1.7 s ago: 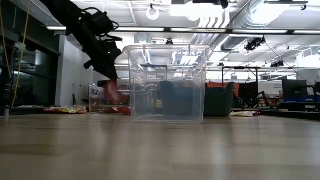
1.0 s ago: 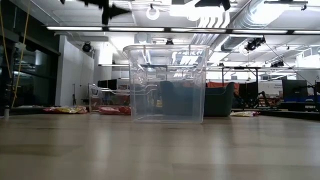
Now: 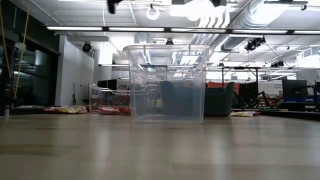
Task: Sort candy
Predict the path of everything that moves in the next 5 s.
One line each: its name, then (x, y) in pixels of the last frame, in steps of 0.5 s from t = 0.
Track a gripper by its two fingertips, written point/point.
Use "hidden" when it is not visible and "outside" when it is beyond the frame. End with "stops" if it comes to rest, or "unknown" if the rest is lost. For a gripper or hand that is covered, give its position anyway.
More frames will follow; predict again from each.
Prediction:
robot's left gripper: outside outside outside outside outside outside outside outside outside outside (120, 2)/outside
robot's right gripper: outside outside outside outside outside (192, 3)/(198, 15) (225, 60)/(238, 62) (237, 88)/(250, 91) (243, 104)/(256, 104) (243, 103)/(254, 104) (250, 110)/(258, 109)

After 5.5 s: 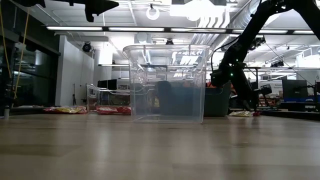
red candy packet: (253, 114) (248, 103) (242, 84) (238, 111) (238, 111) (238, 111) (238, 111) (239, 109) (240, 88) (226, 49) hidden
robot's left gripper: (119, 3)/outside outside outside outside outside outside outside outside outside (124, 2)/outside outside
robot's right gripper: (252, 112)/(256, 111) (252, 100)/(252, 100) (237, 63)/(237, 63) (224, 46)/(224, 46) (241, 91)/(244, 93) (240, 102)/(250, 109) (237, 108)/(245, 115) (246, 114)/(246, 114) (241, 78)/(241, 78) (223, 32)/(223, 32) outside

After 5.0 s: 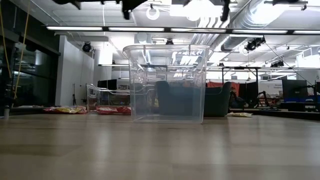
red candy packet: hidden hidden hidden hidden hidden hidden (139, 11) (119, 60) (113, 92) (110, 107) (110, 107)
robot's left gripper: outside outside outside outside outside outside (138, 12)/(138, 12) (116, 60)/(117, 60) (107, 87)/(108, 87) (113, 64)/(118, 59) outside
robot's right gripper: outside outside outside outside outside outside outside outside/(210, 7) (206, 8)/(215, 18) (207, 10)/(216, 20) (205, 6)/(212, 18)

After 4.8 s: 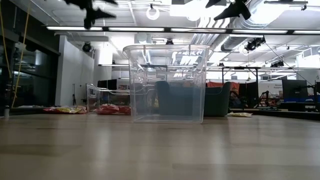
red candy packet: hidden hidden hidden hidden hidden hidden hidden hidden (134, 1) (136, 4) (126, 51)
robot's left gripper: (115, 16)/(117, 5) outside outside outside outside outside outside outside outside outside (126, 50)/(126, 50)
robot's right gripper: (206, 9)/(214, 19) outside/(205, 6) outside outside outside/(210, 8) outside/(210, 8) outside/(210, 8) outside outside outside outside

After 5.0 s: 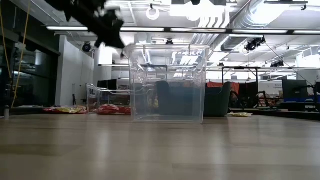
red candy packet: (126, 51) (111, 94) (113, 105) stops
robot's left gripper: (126, 50)/(126, 50) (110, 93)/(111, 93) (110, 78)/(115, 77) outside outside outside outside outside outside outside outside
robot's right gripper: outside outside outside outside outside outside outside outside outside outside (302, 20)/(301, 22)

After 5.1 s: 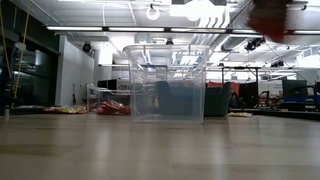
red candy packet: (268, 18) hidden hidden hidden hidden hidden (112, 71) (107, 98) (106, 104) stops
robot's left gripper: outside outside outside outside outside outside (111, 64)/(111, 64) (110, 77)/(115, 76) (125, 12)/(128, 4) outside (21, 37)/(5, 23)
robot's right gripper: (251, 16)/(251, 18) outside outside outside outside outside outside outside outside outside outside

